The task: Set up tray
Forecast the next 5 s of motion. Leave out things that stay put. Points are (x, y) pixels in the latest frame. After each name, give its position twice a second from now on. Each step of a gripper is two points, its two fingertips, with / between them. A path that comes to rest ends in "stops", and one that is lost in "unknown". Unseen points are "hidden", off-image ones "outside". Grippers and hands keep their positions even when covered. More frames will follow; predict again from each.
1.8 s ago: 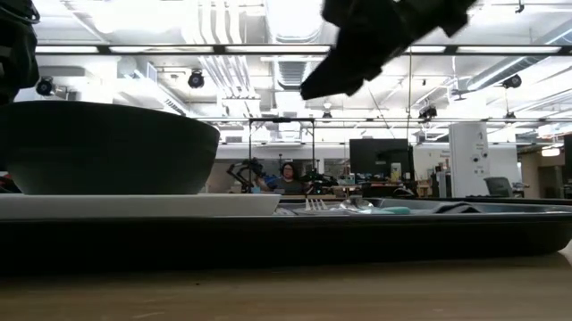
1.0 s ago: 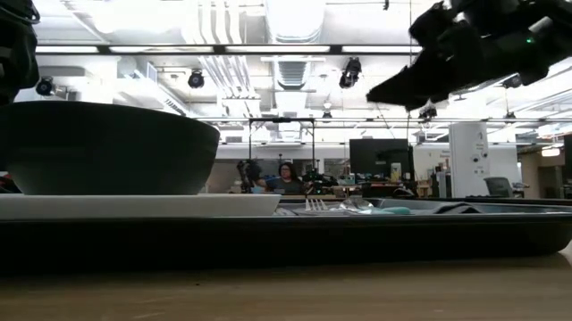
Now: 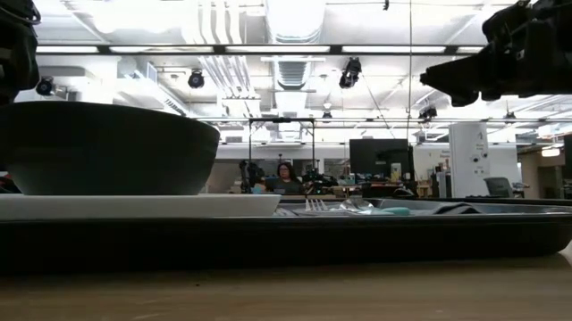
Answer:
robot's right gripper: (422, 74)/(416, 79) (432, 96)/(427, 100) (447, 108)/(439, 109) (447, 115)/(439, 116) stops

